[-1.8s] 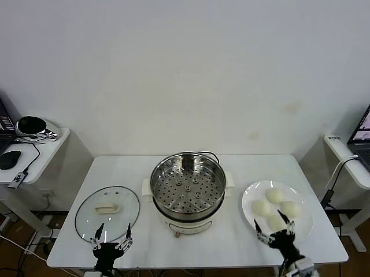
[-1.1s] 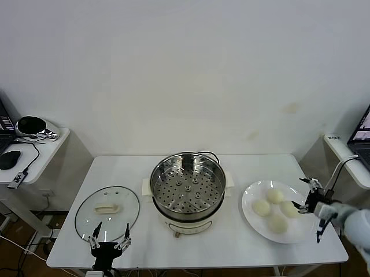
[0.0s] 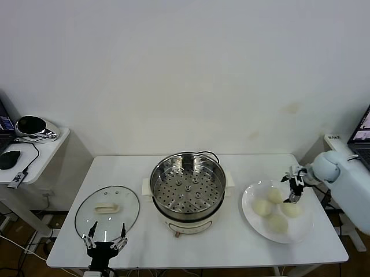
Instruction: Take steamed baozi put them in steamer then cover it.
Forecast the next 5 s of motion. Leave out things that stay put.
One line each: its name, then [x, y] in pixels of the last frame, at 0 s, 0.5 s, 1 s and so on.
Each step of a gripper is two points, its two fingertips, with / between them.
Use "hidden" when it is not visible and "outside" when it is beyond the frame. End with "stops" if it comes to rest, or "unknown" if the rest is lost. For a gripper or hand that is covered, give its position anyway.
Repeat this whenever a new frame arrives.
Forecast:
white baozi: [275, 196] [275, 196] [275, 195] [274, 189] [269, 162] [225, 145] [198, 155] [191, 162] [187, 167] stops
robot's left gripper: [95, 210]/[122, 211] [94, 210]/[121, 211] [95, 209]/[122, 211] [95, 207]/[122, 209] [95, 203]/[122, 205] [90, 202]/[117, 203] [84, 200]/[113, 201] [83, 200]/[111, 200] [83, 199]/[111, 200] [81, 198]/[110, 199] [84, 196]/[113, 197]
robot's right gripper: [280, 175]/[282, 194] [276, 178]/[278, 196] [276, 181]/[278, 196] [277, 171]/[279, 185] [259, 136]/[262, 151] [209, 129]/[216, 144] [187, 145]/[199, 156] [179, 154]/[193, 160] [176, 155]/[194, 162] [192, 141]/[210, 155] [248, 151]/[259, 173]

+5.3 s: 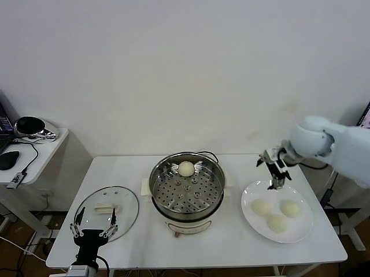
white baozi: [261, 208] [261, 208] [261, 208] [261, 207] [254, 189] [238, 162] [204, 170] [174, 176] [172, 180] [170, 183] [170, 184]
robot's right gripper: [261, 165]/[270, 187] [267, 180]/[273, 201] [261, 189]/[266, 209] [259, 192]/[263, 208] [261, 174]/[264, 190] [224, 142]/[227, 159] [186, 153]/[187, 169] [172, 164]/[172, 180] [168, 168]/[169, 185] [184, 154]/[187, 175] [240, 159]/[248, 182]

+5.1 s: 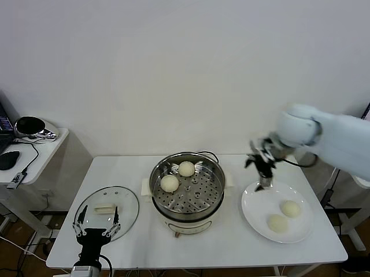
white baozi: [277, 223] [277, 223] [277, 223] [277, 223] [262, 206] [235, 179] [207, 169] [187, 184] [186, 196] [187, 200] [187, 200]
robot's left gripper: [85, 194]/[115, 195] [83, 197]/[113, 198] [80, 198]/[110, 199] [80, 198]/[110, 199] [80, 196]/[110, 197] [83, 196]/[113, 197] [82, 201]/[110, 202] [79, 201]/[107, 202] [78, 201]/[107, 201] [78, 200]/[107, 201] [81, 197]/[110, 198]
robot's right gripper: [254, 166]/[263, 189] [277, 193]/[286, 216] [280, 202]/[287, 224] [276, 207]/[281, 226] [277, 196]/[282, 212] [246, 152]/[251, 168] [191, 156]/[202, 171] [177, 177]/[193, 186] [177, 189]/[194, 195] [176, 186]/[199, 193] [202, 161]/[222, 176]

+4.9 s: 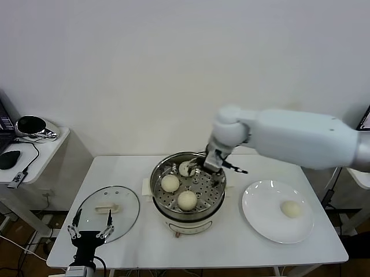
white baozi: [291, 209] [291, 209] [291, 209] [291, 209] [290, 209] [282, 195] [267, 172] [229, 165] [214, 170] [206, 178] [203, 181]
robot's left gripper: [79, 197]/[108, 198] [84, 197]/[113, 199] [83, 198]/[112, 200] [83, 199]/[112, 201] [82, 200]/[111, 202] [82, 199]/[111, 201] [87, 197]/[115, 200] [86, 196]/[114, 198] [83, 195]/[112, 197] stops
robot's right gripper: [193, 167]/[214, 180] [252, 156]/[263, 177] [287, 177]/[293, 199] [297, 190]/[302, 211] [291, 192]/[294, 211] [292, 188]/[295, 203] [270, 156]/[271, 172] [226, 149]/[227, 166] [203, 158]/[204, 174] [202, 166]/[203, 181] [204, 164]/[205, 182]

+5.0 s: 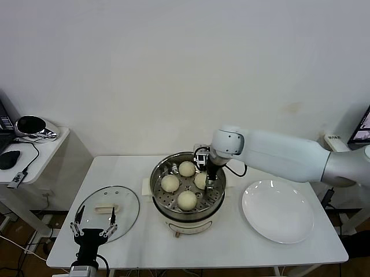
glass lid with cream handle: [108, 215] [108, 215] [108, 215] [108, 215] [108, 215] [108, 215] [108, 215] [108, 214] [108, 213] [103, 212] [93, 208]
robot's left gripper: [82, 194]/[112, 196] [83, 194]/[112, 196] [83, 195]/[112, 197] [85, 195]/[114, 197] [83, 193]/[104, 203] [95, 191]/[103, 205] [99, 182]/[103, 196] [101, 176]/[104, 190] [104, 180]/[105, 187] [104, 184]/[104, 185] [88, 178]/[89, 180]
robot's right gripper: [204, 164]/[205, 182] [206, 156]/[207, 178] [209, 144]/[201, 166] [244, 137]/[224, 151] [306, 161]/[279, 163] [329, 183]/[300, 179] [329, 190]/[301, 184] [329, 193]/[301, 188] [327, 195]/[299, 190] [325, 196]/[297, 191] [321, 195]/[293, 192]

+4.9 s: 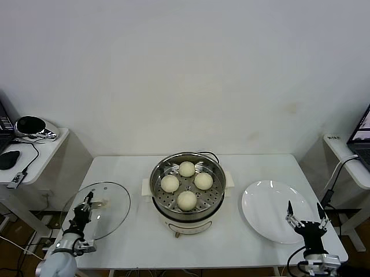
glass lid with cream handle: [95, 211] [85, 196] [127, 183] [153, 181] [179, 180] [186, 181] stops
robot's left gripper: [93, 180]/[94, 181] [79, 162]/[80, 163] [120, 148]/[121, 150] [159, 142]/[160, 144] [179, 144]/[179, 146] [185, 147]/[186, 148] [186, 148]/[187, 150] [186, 147]/[186, 151] [178, 151]/[184, 166] [122, 176]/[148, 188] [91, 213]/[119, 215]
robot's right gripper: [322, 195]/[294, 192] [314, 195]/[287, 193] [310, 196]/[283, 195] [306, 198]/[279, 197] [304, 200]/[277, 199] [301, 201]/[274, 200] [299, 202]/[273, 201] [298, 202]/[272, 201] [300, 203]/[274, 202] [293, 203]/[267, 204] [278, 211]/[254, 214]

